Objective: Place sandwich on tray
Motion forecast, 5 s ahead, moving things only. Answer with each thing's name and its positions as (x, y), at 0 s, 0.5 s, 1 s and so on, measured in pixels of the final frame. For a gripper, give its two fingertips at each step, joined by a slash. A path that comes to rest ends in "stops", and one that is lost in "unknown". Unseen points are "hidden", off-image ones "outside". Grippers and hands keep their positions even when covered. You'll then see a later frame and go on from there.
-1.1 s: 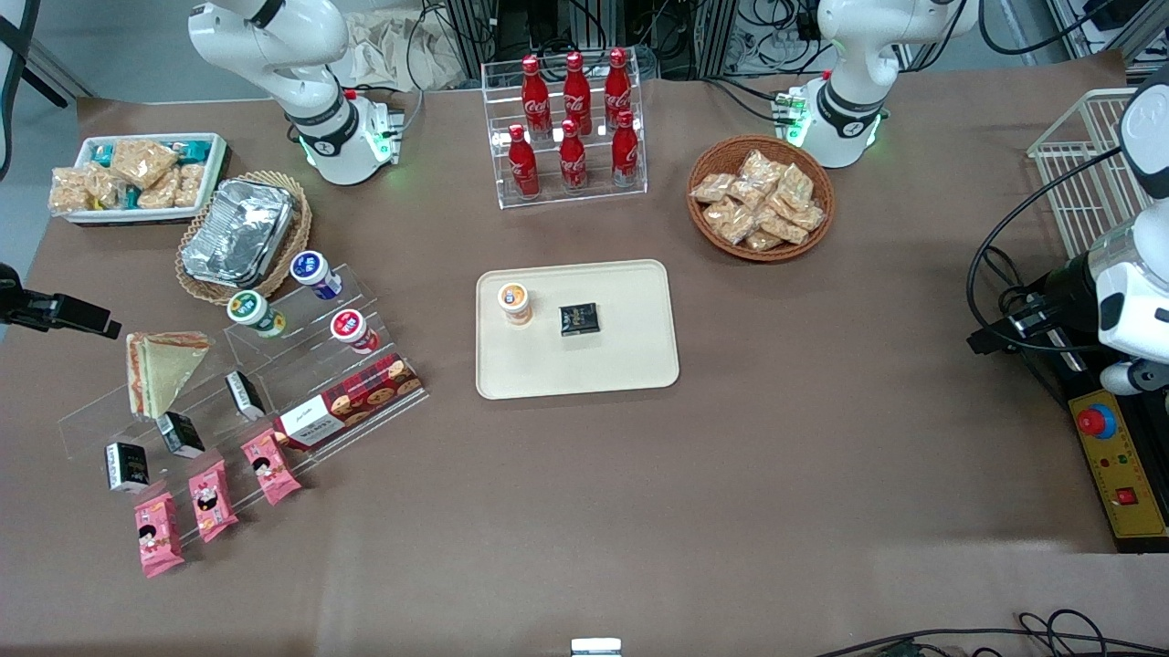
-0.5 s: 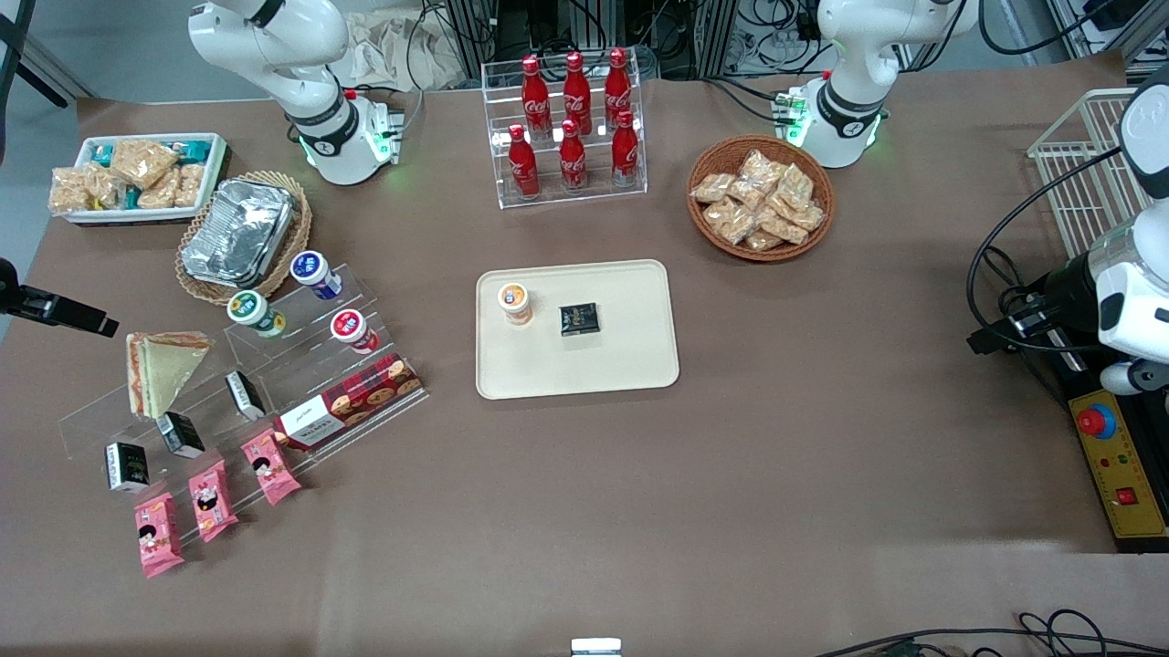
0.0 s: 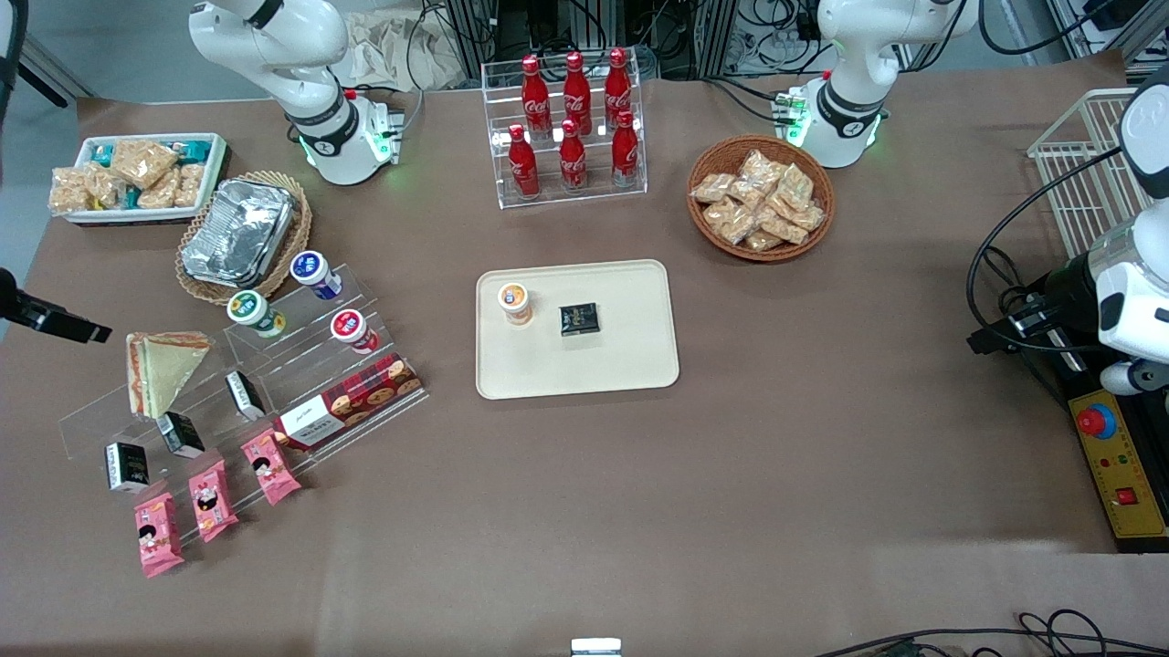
wrapped triangular sandwich: (161, 369) (161, 369) (161, 369) (158, 372) (130, 380) (163, 365) (280, 341) (449, 317) (559, 329) (576, 358) (578, 368)
gripper: (57, 313)/(107, 335) (111, 348)/(155, 370) (135, 346)/(177, 367) (155, 351)/(181, 364) (133, 366)/(152, 373) (113, 347)/(127, 349) (262, 320)/(276, 316) (441, 280)/(453, 271) (553, 311)/(559, 301) (555, 358)/(556, 347) (564, 369)/(563, 358)

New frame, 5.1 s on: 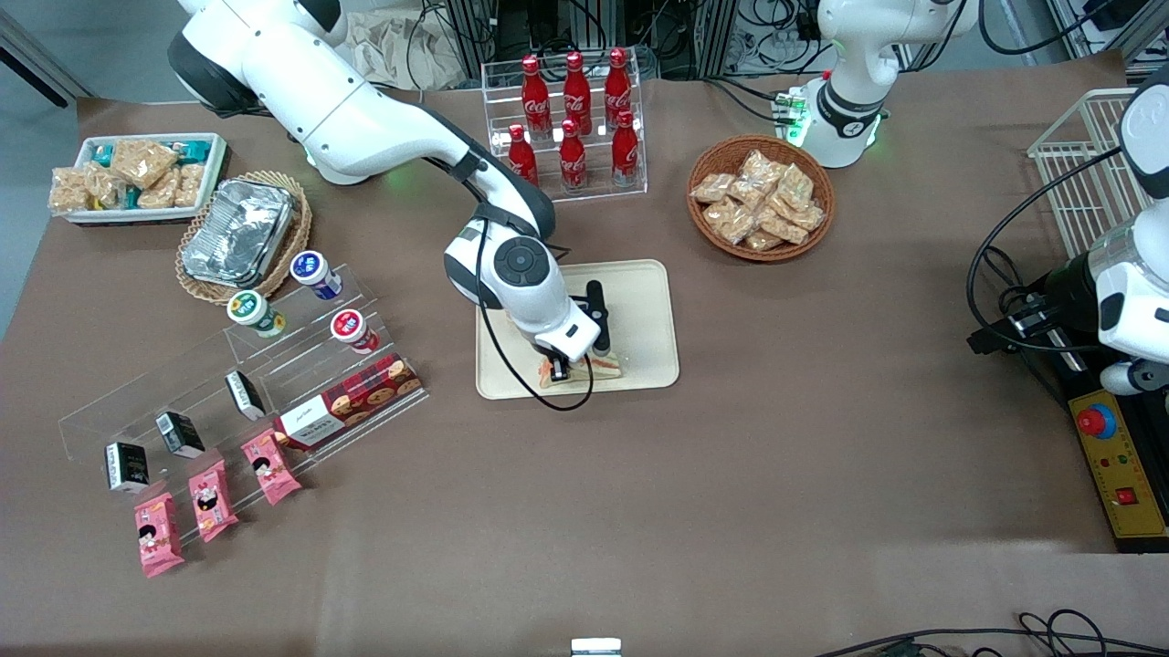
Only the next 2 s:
gripper: (564, 369)/(563, 358) (558, 386)/(556, 358) (496, 393)/(510, 342) (355, 362)/(406, 319) (174, 344)/(243, 319)

